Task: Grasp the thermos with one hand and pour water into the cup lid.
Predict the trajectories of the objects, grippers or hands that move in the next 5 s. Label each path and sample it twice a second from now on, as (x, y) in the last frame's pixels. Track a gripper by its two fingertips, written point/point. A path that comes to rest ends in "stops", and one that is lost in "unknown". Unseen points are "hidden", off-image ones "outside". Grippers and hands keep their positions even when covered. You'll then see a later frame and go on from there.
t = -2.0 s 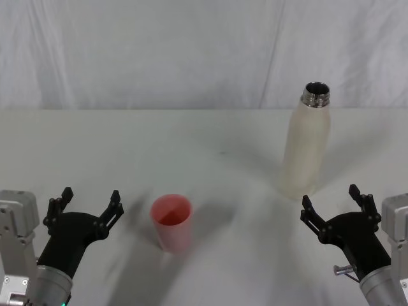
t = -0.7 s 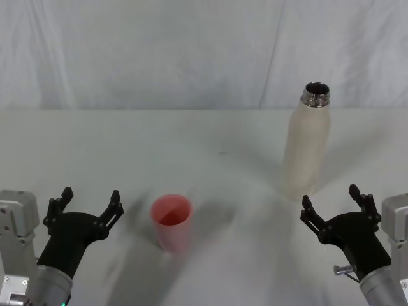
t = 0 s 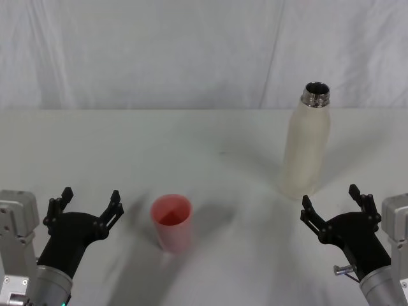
robot's right gripper: (305, 195)/(349, 186) (305, 195)/(349, 186) (305, 195)/(349, 186) (298, 196)/(341, 187) (296, 186)/(336, 179) (286, 162)/(324, 153) (285, 148)/(323, 140) (285, 148)/(322, 141) (286, 154)/(323, 147) (286, 153)/(322, 147) (282, 150)/(317, 144)

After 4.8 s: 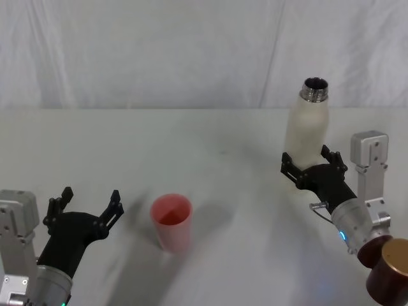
cream thermos bottle: (305, 139) (305, 139) (305, 139) (305, 140) (305, 137) (304, 123) (301, 118) (285, 134) (267, 151) (256, 153) (242, 158)
robot's right gripper: (284, 152)/(320, 146) (280, 147)/(315, 141) (281, 148)/(314, 142) (281, 148)/(315, 142) (281, 148)/(315, 142) (280, 130)/(315, 121) (282, 131)/(319, 109) (273, 149)/(305, 120) (266, 168)/(289, 135) (257, 163)/(277, 129) (243, 170)/(259, 135)

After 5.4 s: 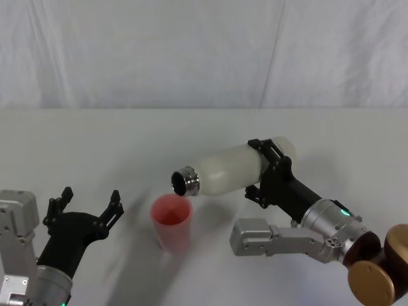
cream thermos bottle: (235, 168) (232, 166) (228, 168) (228, 162) (230, 159) (230, 159) (229, 161) stops
robot's right gripper: (238, 176)/(250, 141) (237, 173)/(245, 139) (235, 175)/(240, 141) (234, 168)/(239, 134) (236, 165)/(241, 131) (236, 166)/(241, 132) (235, 168)/(241, 134) stops

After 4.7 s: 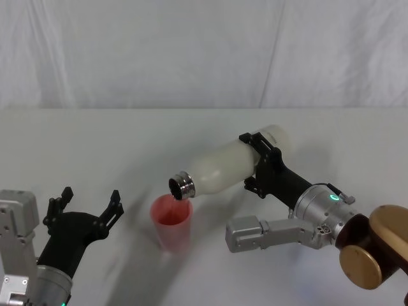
cream thermos bottle: (229, 164) (229, 164) (228, 163) (227, 163) (227, 165) (227, 165) (227, 162) (227, 155) (231, 146) (256, 126) (282, 123)
robot's right gripper: (236, 169)/(241, 136) (235, 169)/(240, 136) (234, 169)/(239, 135) (234, 169)/(238, 135) (233, 171)/(238, 137) (234, 171)/(239, 137) (234, 170)/(239, 137) (232, 167)/(238, 132) (230, 158)/(246, 121) (241, 140)/(270, 108) (272, 127)/(309, 108)

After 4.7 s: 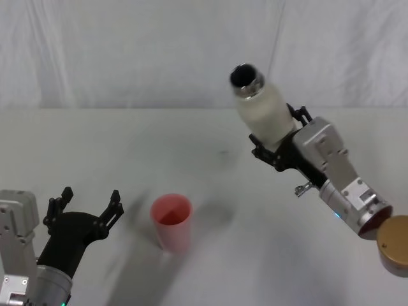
cream thermos bottle: (266, 119) (293, 126) (319, 133) (326, 140) (320, 141) (318, 147) (317, 143) stops
robot's right gripper: (252, 132)/(285, 106) (286, 127)/(324, 113) (301, 142)/(339, 133) (299, 150)/(335, 145) (293, 149)/(328, 143) (294, 155)/(329, 150) (296, 153)/(331, 148) (293, 148)/(327, 143) stops

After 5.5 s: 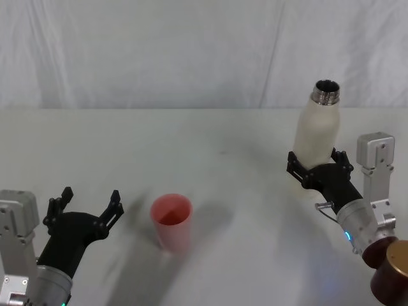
robot's right gripper: (290, 151)/(327, 145) (292, 154)/(328, 148) (297, 165)/(333, 160) (303, 176)/(339, 170) (307, 182)/(345, 176) (300, 194)/(338, 182) (293, 199)/(330, 184) (290, 201)/(327, 186) stops

